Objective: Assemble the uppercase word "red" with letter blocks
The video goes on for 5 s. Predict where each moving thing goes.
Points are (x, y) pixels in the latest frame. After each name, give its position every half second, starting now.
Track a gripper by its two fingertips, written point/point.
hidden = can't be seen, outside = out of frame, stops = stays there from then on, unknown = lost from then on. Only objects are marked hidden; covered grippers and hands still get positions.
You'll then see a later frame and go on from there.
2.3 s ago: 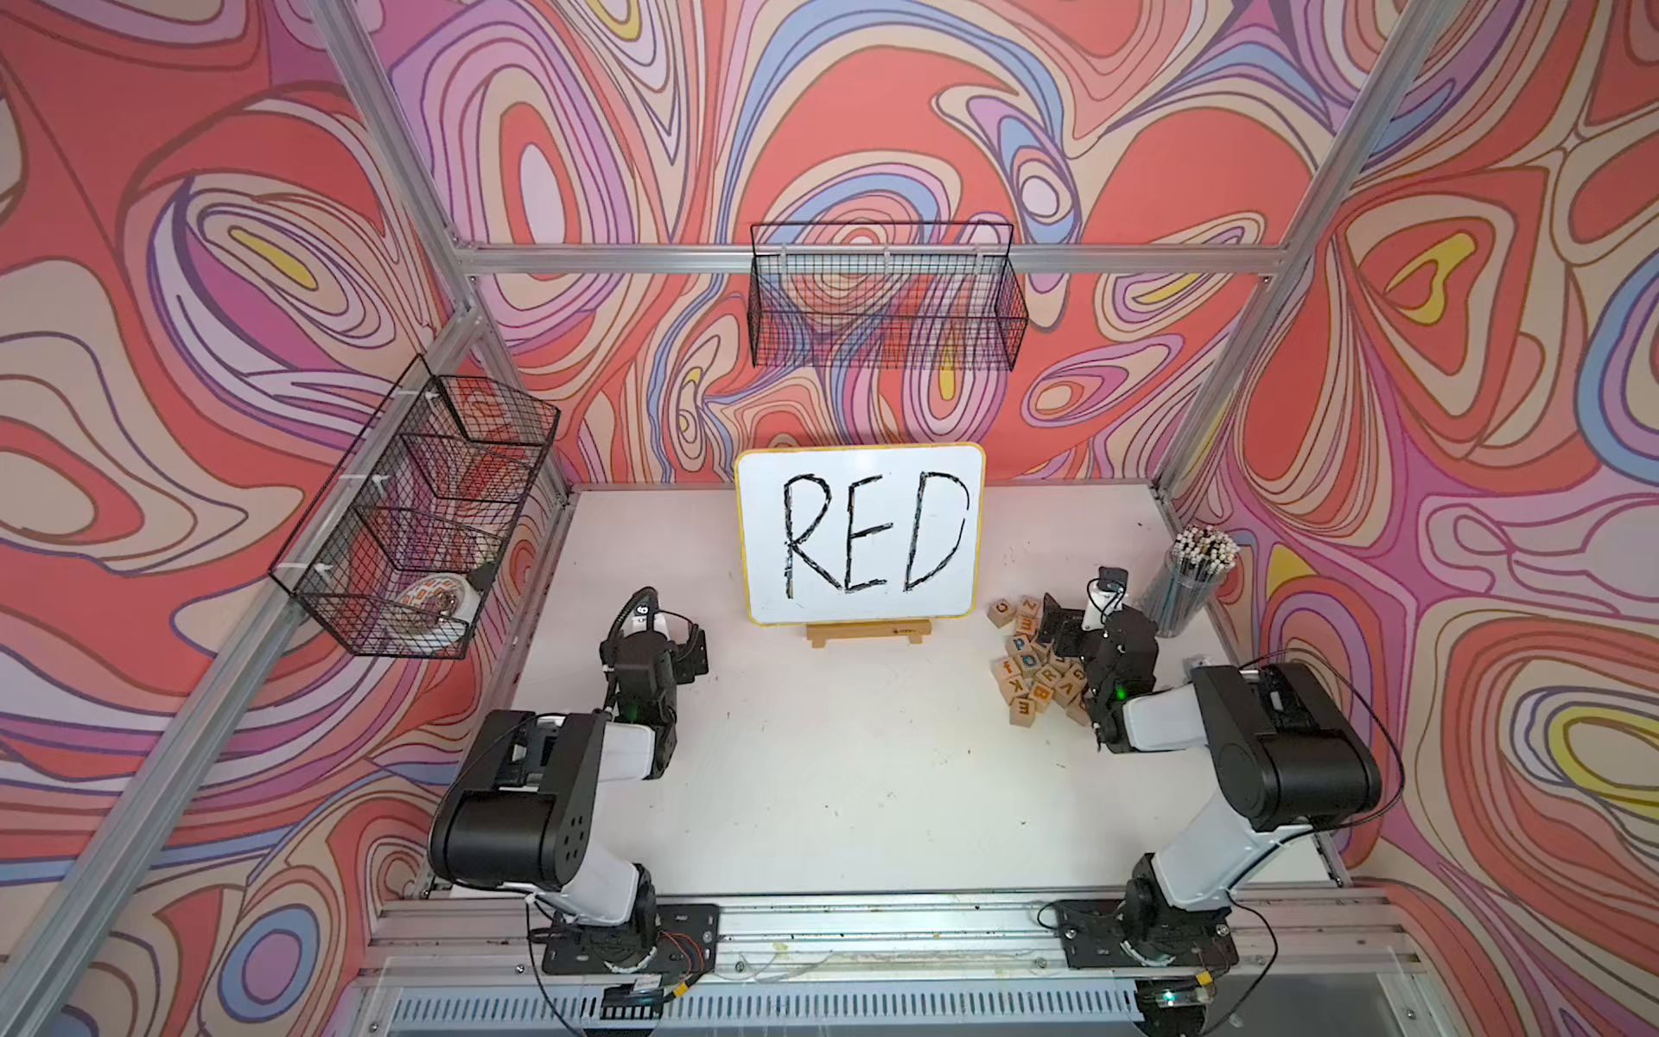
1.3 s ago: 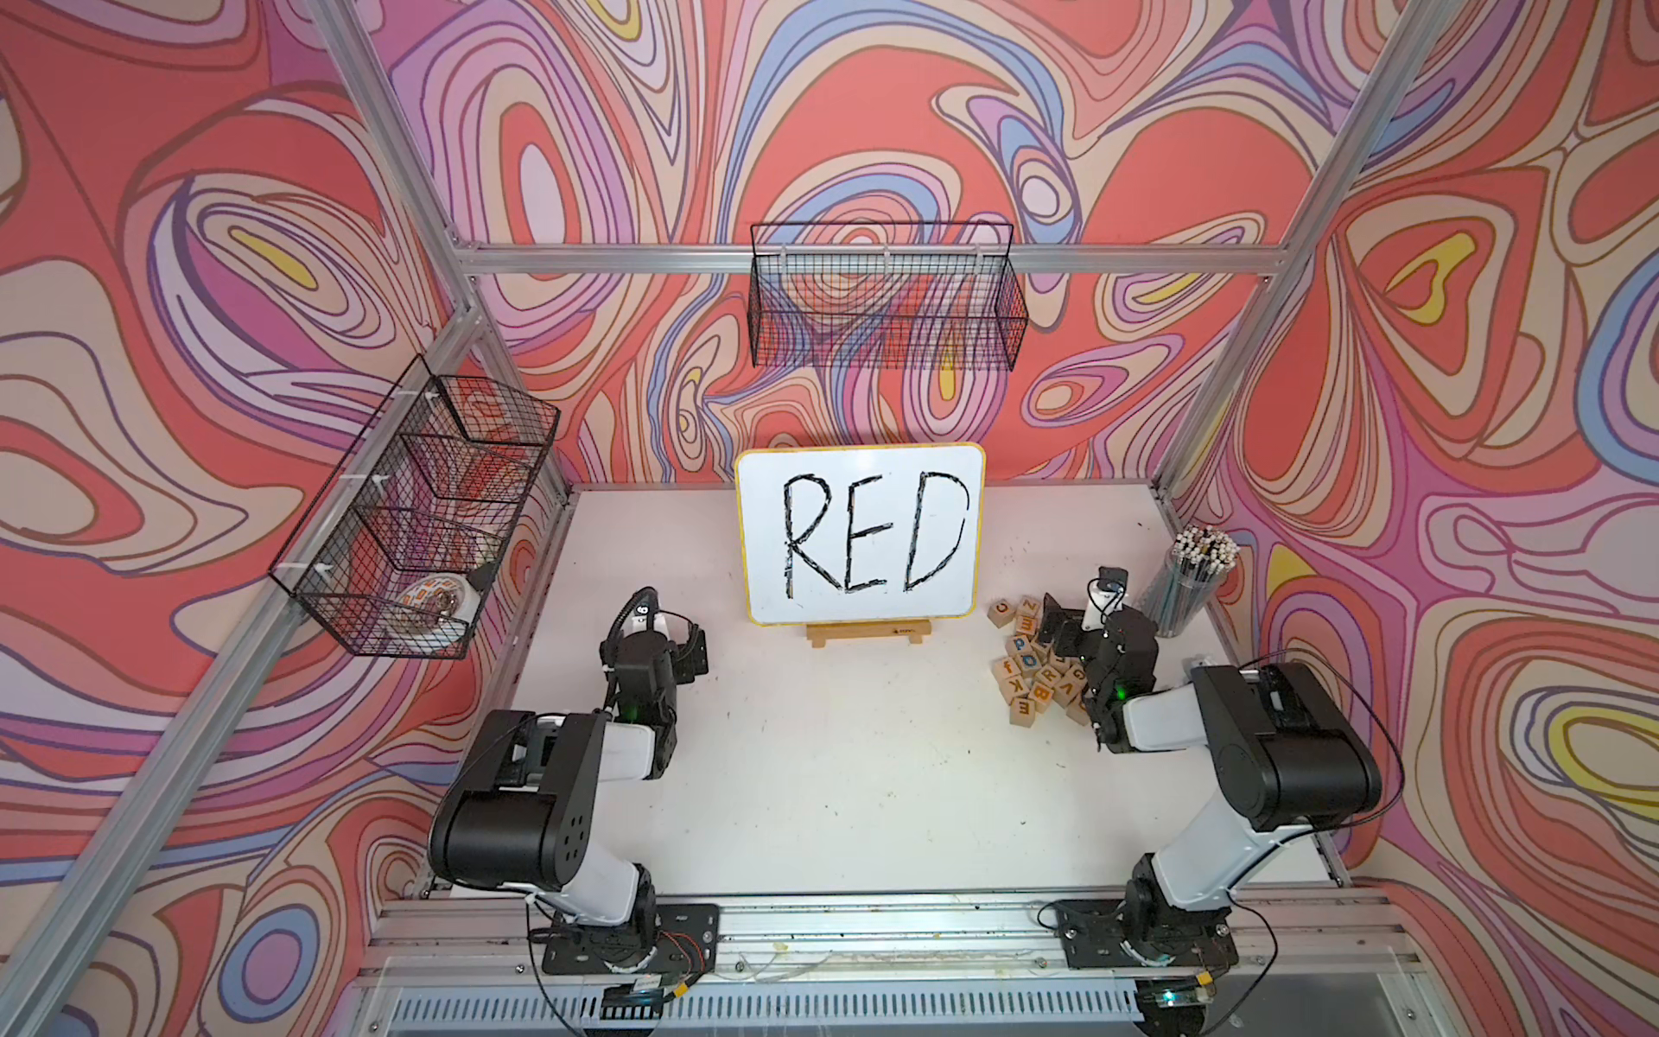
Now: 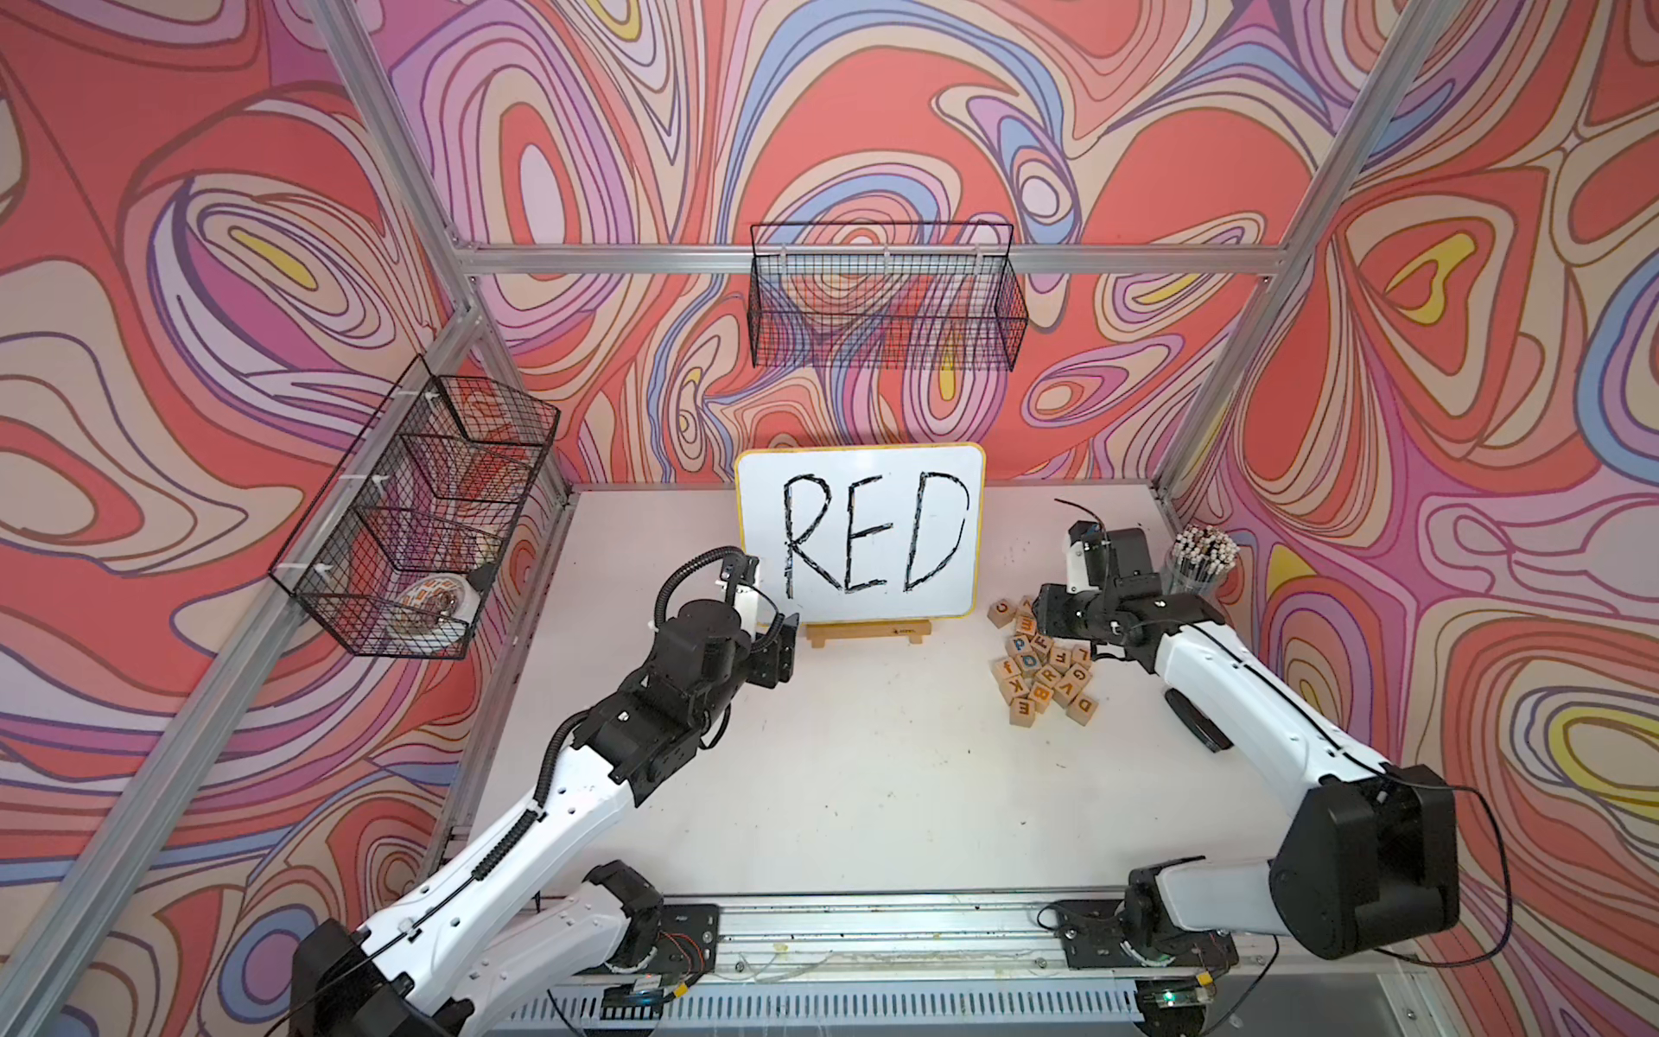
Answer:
left gripper: (767, 622)/(793, 630) (772, 629)/(797, 637) (775, 635)/(801, 643) (775, 635)/(801, 643) (775, 635)/(801, 643) (775, 635)/(801, 643) (775, 635)/(801, 643) (774, 635)/(800, 642) (773, 633)/(799, 641) (749, 651)/(775, 657) (723, 670)/(749, 676)
right gripper: (1037, 625)/(1045, 596) (1041, 646)/(1049, 618) (1043, 667)/(1054, 643) (1038, 674)/(1059, 662) (1037, 674)/(1060, 667) (1037, 675)/(1061, 669) (1037, 676)/(1062, 671) (1038, 675)/(1063, 670) (1039, 672)/(1065, 667) (963, 678)/(989, 673) (871, 689)/(897, 684)

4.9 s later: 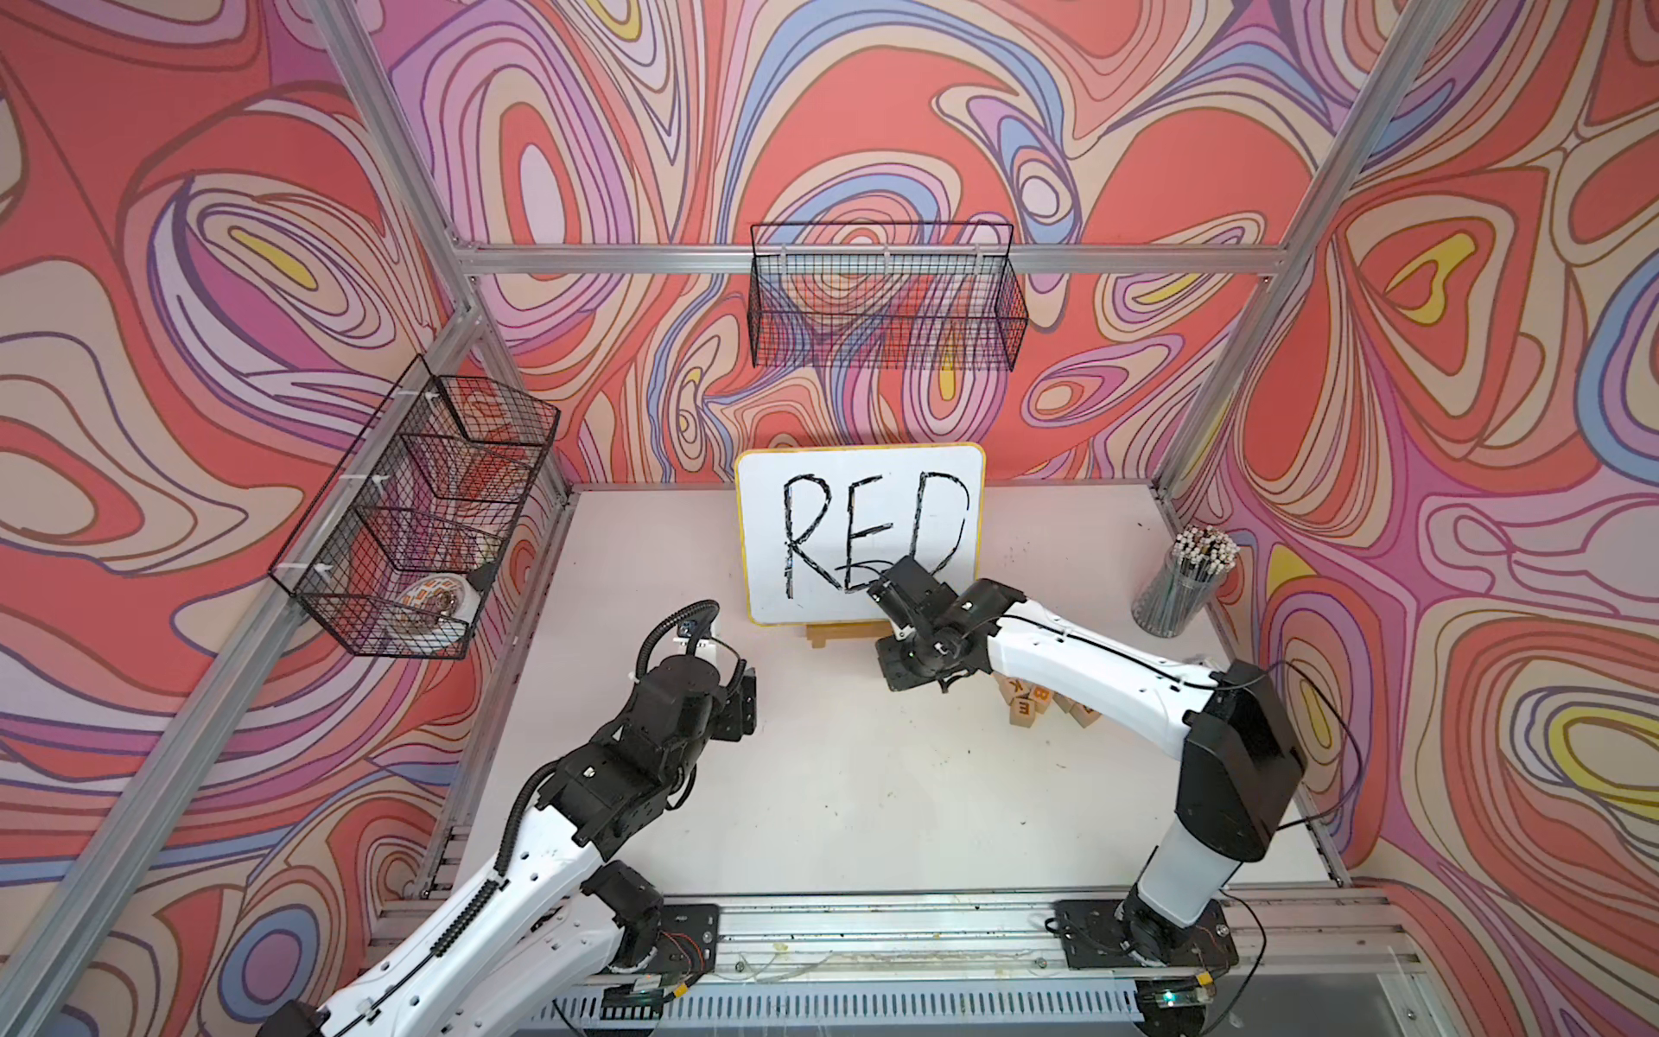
left gripper: (726, 669)/(752, 674) (710, 677)/(736, 682) (710, 679)/(736, 684) (710, 679)/(736, 684) (710, 679)/(736, 684) (710, 680)/(736, 685) (710, 681)/(736, 687) (710, 682)/(736, 687) (711, 683)/(737, 688) (721, 691)/(743, 697) (737, 710)/(756, 720)
right gripper: (887, 684)/(912, 679) (809, 705)/(835, 703) (791, 705)/(817, 705) stops

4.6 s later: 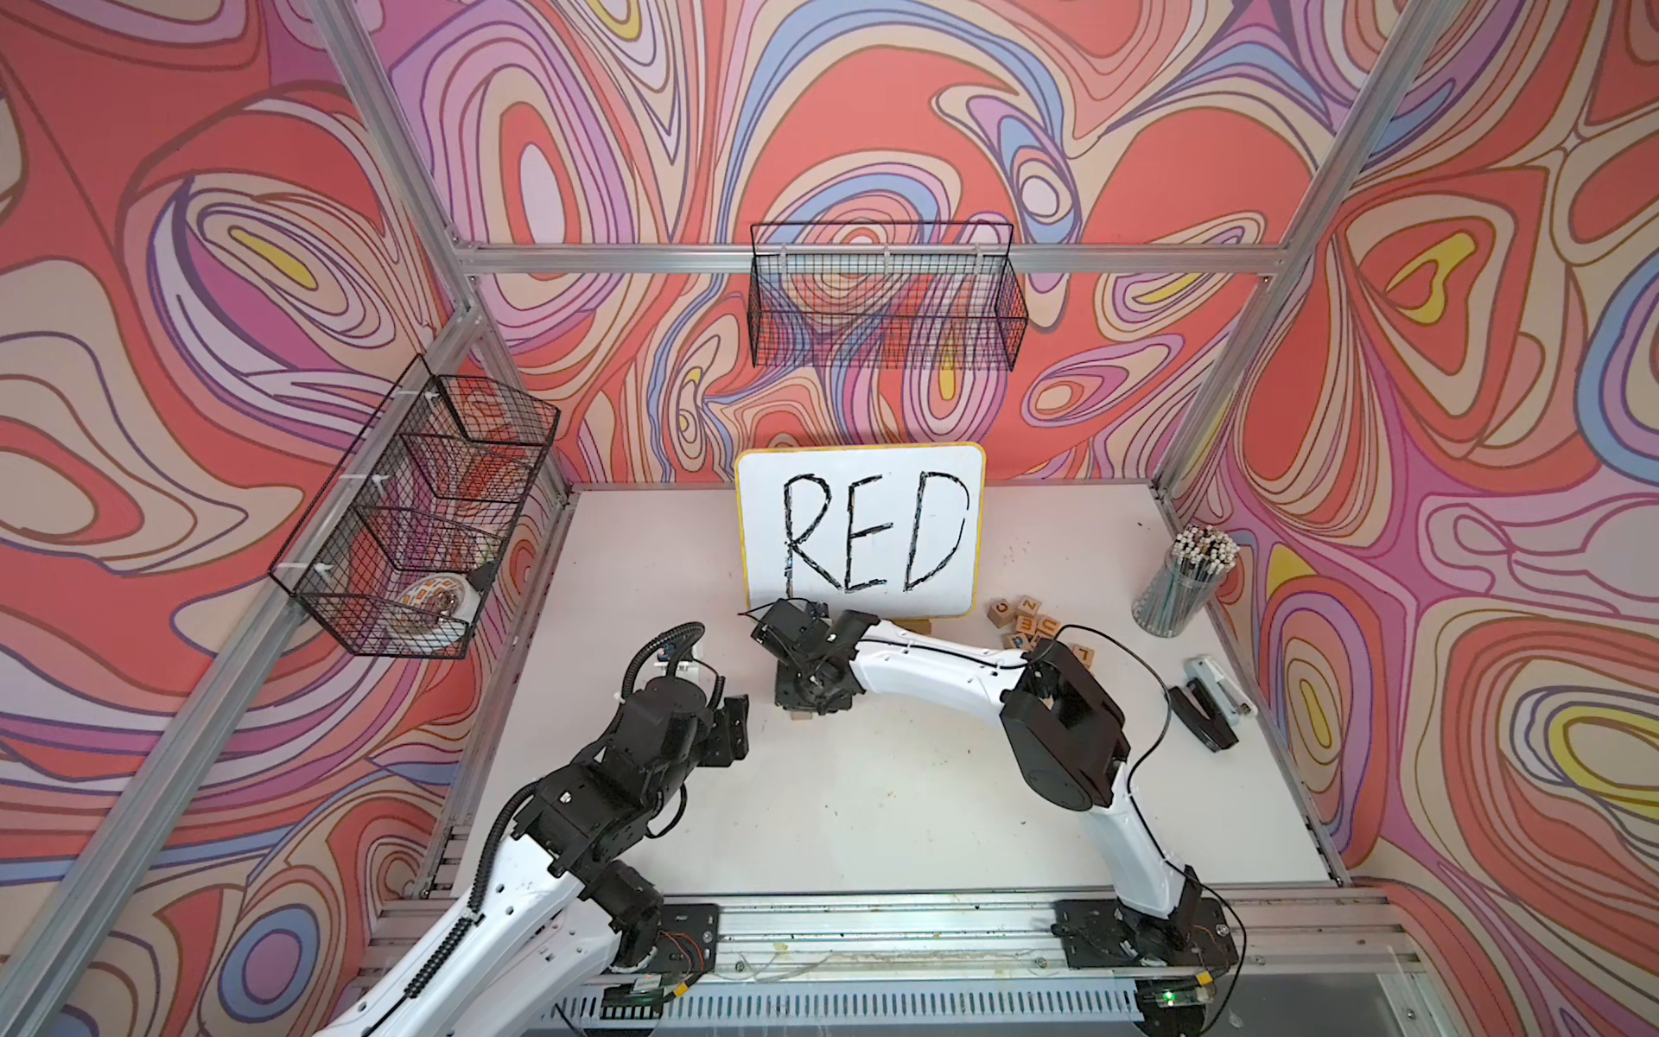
left gripper: (726, 695)/(747, 703) (741, 716)/(759, 726) (741, 716)/(759, 726) (745, 715)/(764, 726) (768, 708)/(787, 720) (808, 707)/(826, 720) (828, 704)/(846, 717) (826, 699)/(844, 710) stops
right gripper: (783, 705)/(817, 708) (783, 705)/(819, 708) (783, 705)/(819, 708) (800, 684)/(834, 687) (947, 671)/(977, 681) (1024, 676)/(1053, 691) (1027, 694)/(1058, 706) stops

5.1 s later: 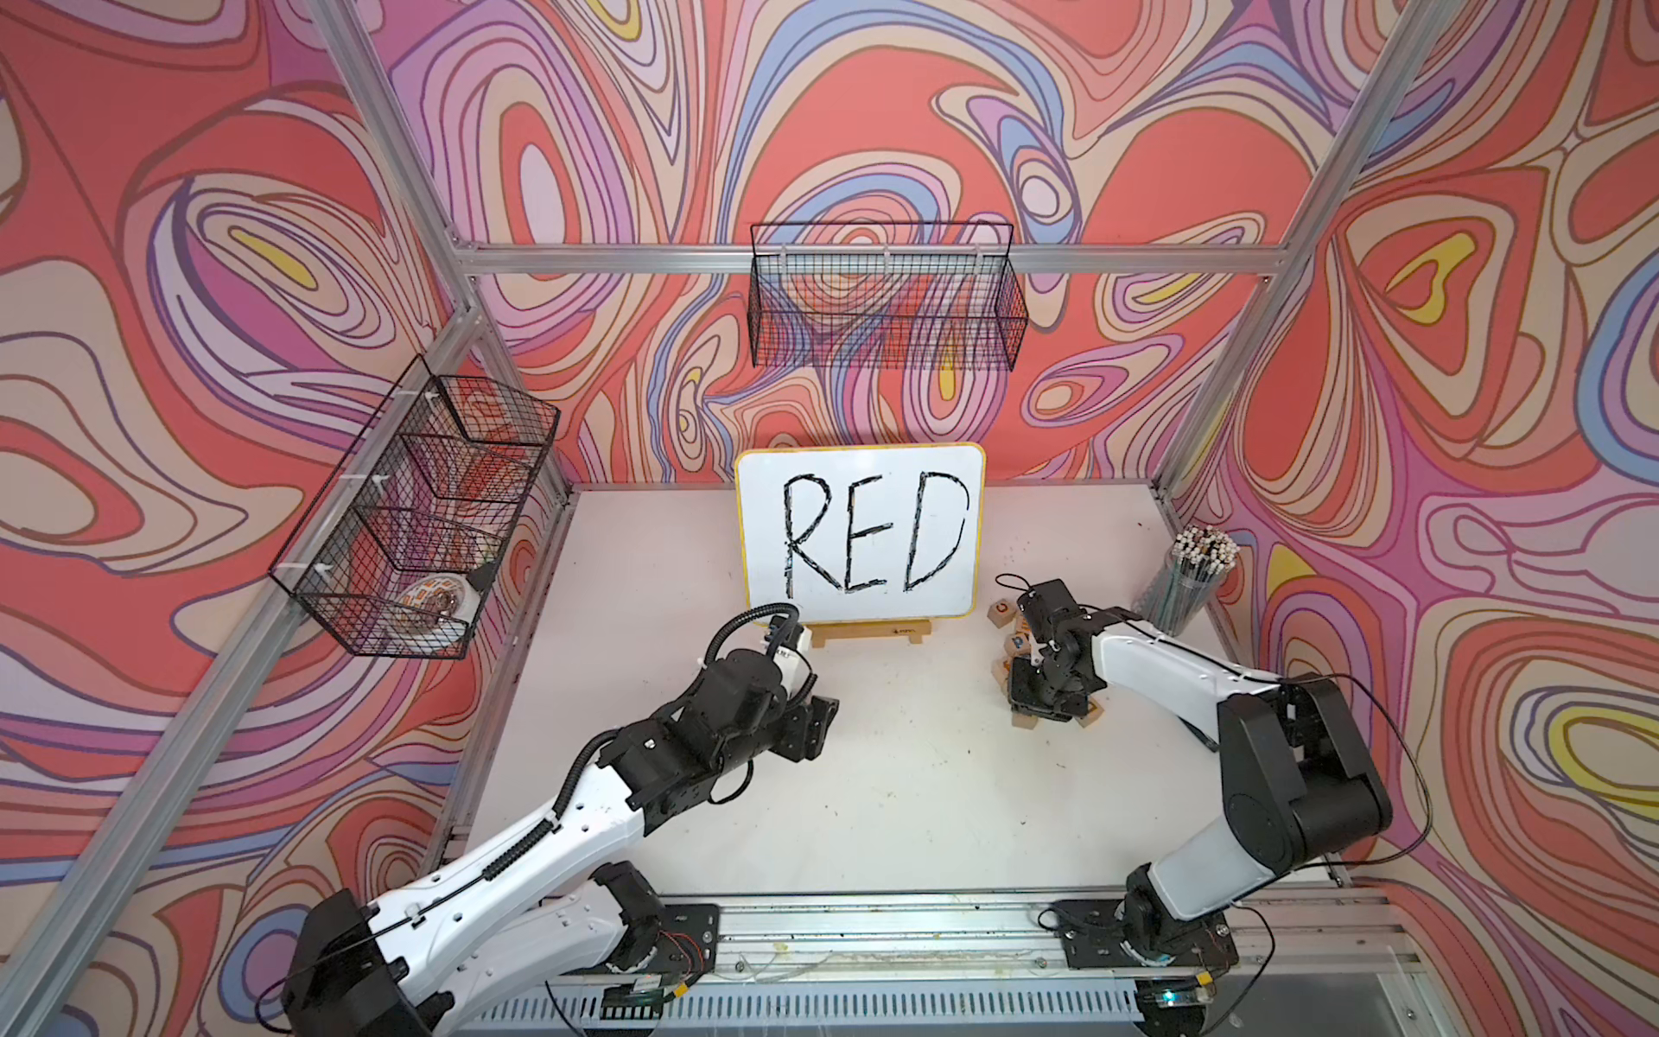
wooden letter block E: hidden (988, 697) (925, 697) (882, 691) (865, 694) (853, 699) hidden hidden hidden hidden hidden
left gripper: (822, 697)/(840, 705) (819, 697)/(837, 705) (809, 697)/(827, 708) (796, 706)/(814, 716) stops
right gripper: (1024, 695)/(1052, 703) (975, 697)/(1001, 695) (910, 700)/(938, 692) (869, 696)/(895, 686) (852, 699)/(878, 686) (842, 702)/(866, 689) (836, 706)/(863, 699) (831, 711)/(863, 711) (831, 704)/(863, 716) stops

